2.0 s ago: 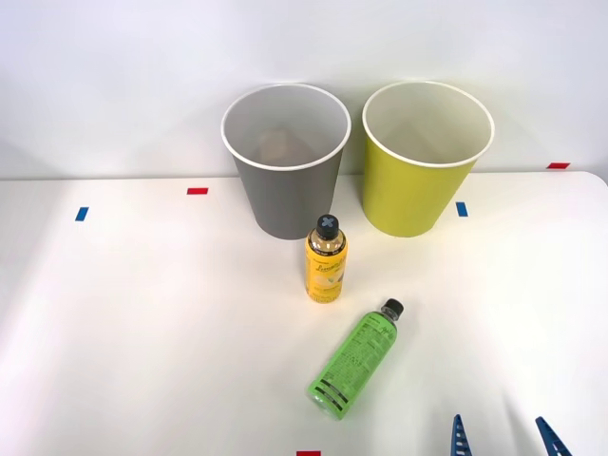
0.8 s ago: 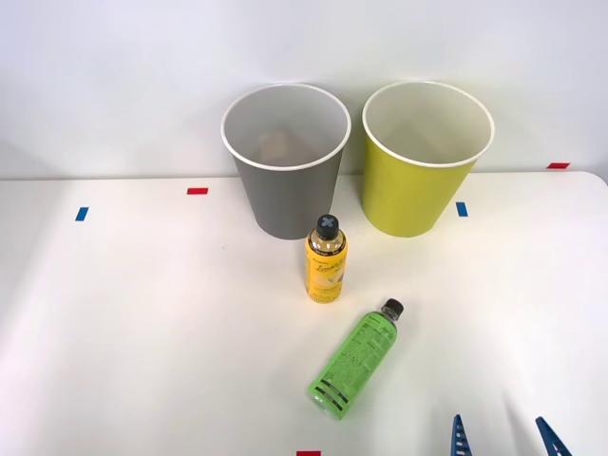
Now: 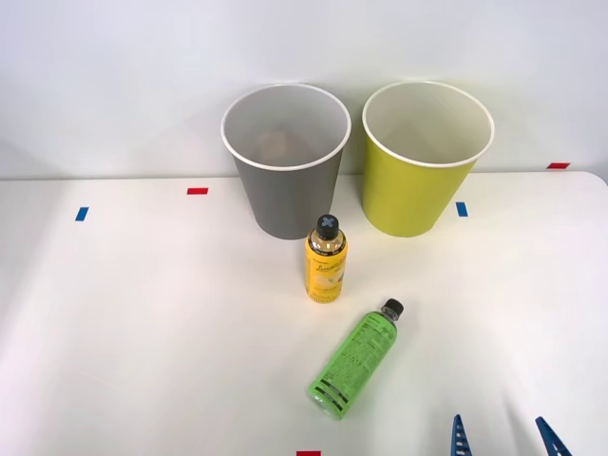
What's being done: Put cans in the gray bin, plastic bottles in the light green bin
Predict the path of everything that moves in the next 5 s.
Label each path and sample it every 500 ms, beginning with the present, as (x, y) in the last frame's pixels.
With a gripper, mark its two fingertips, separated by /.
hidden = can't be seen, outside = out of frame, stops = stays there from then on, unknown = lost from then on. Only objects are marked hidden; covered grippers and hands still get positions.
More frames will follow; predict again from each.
robot's right gripper: (461, 420)/(537, 423) (461, 420)/(537, 423) (458, 425)/(532, 428) (462, 394)/(534, 399) (456, 374)/(522, 384) (445, 355)/(503, 382) (422, 332)/(464, 380) (404, 332)/(454, 384) (379, 335)/(426, 387) (360, 329)/(404, 380) (350, 325)/(392, 373)

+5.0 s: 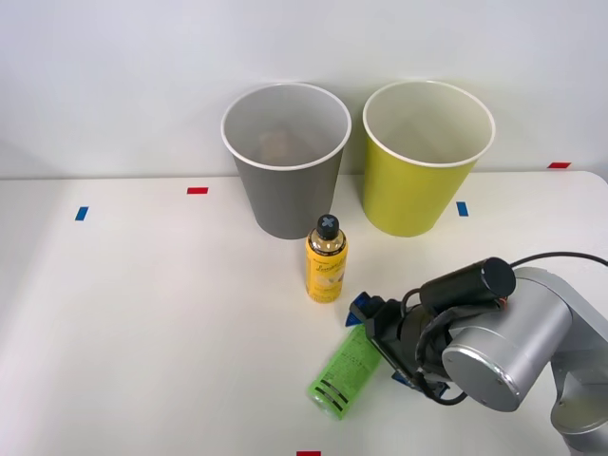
green plastic bottle: (354, 361) (355, 361) (366, 363) (406, 345) (443, 319) (454, 248) (456, 171) (454, 120) (452, 69) (439, 51) (404, 169)
robot's right gripper: (350, 325)/(392, 373) (354, 330)/(380, 358) (372, 339)/(378, 343) (397, 322)/(404, 323) (432, 293)/(439, 292) (439, 217)/(447, 216) (441, 117)/(448, 117) (456, 25)/(463, 26) (459, 20)/(463, 20) (429, 22)/(461, 24) (402, 21)/(467, 21)

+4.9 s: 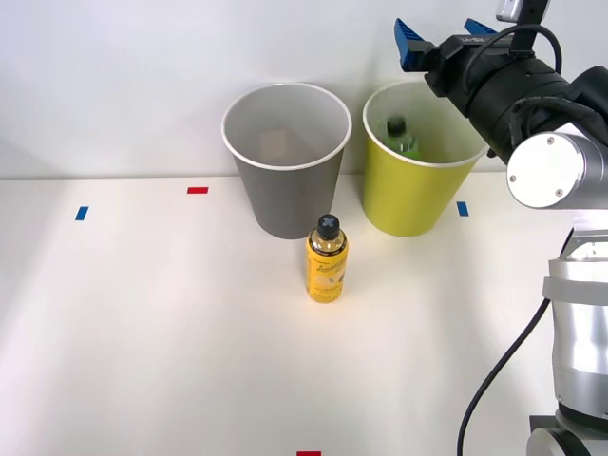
green plastic bottle: (401, 167) (421, 183) (420, 180) stops
robot's right gripper: (403, 23)/(467, 23) (406, 53)/(471, 51) (427, 126)/(493, 126) (462, 205)/(532, 205) (472, 273)/(547, 272) (485, 303)/(562, 303) (485, 319)/(565, 317) (485, 326)/(564, 326) (483, 339)/(550, 343) (486, 387)/(555, 389) (487, 422)/(568, 426)

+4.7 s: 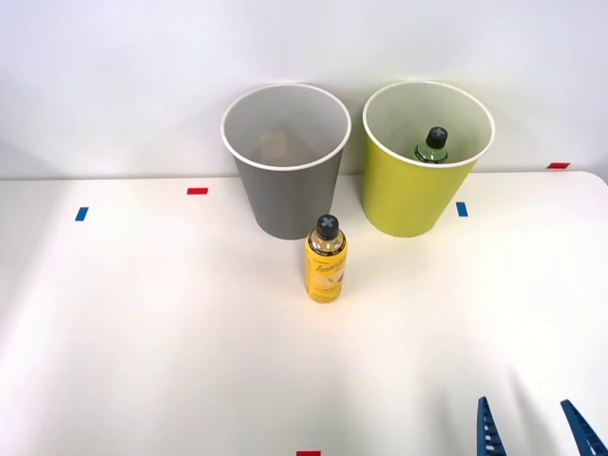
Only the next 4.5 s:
robot's right gripper: (487, 403)/(563, 406) (481, 439)/(562, 443) (471, 447)/(552, 449) stops

